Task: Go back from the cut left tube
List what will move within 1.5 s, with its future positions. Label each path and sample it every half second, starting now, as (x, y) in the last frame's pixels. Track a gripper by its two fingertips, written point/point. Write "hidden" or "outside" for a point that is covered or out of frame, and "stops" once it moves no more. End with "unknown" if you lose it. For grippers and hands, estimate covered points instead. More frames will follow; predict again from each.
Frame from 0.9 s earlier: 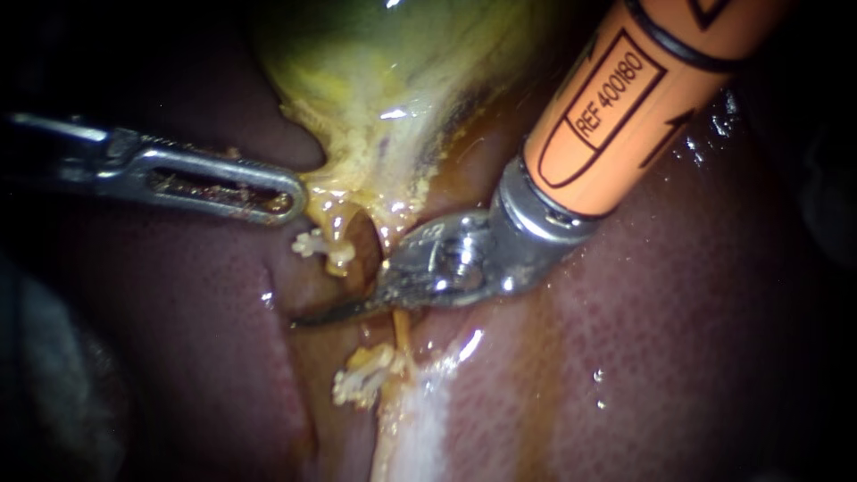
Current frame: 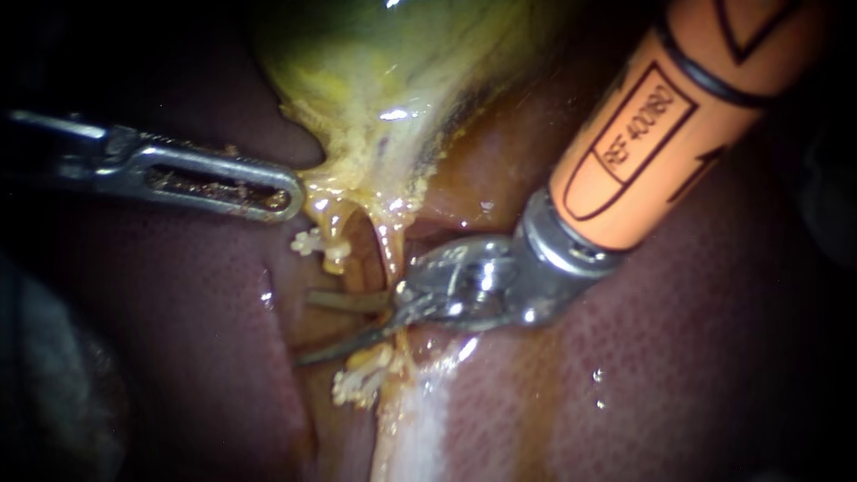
left gripper (forceps): (304, 190)/(300, 202) (303, 186)/(299, 198) (303, 186)/(299, 198) (336, 195)/(332, 209)
right gripper (scissors): (307, 296)/(296, 361) (454, 258)/(469, 345) (588, 216)/(597, 303) (597, 202)/(601, 288)

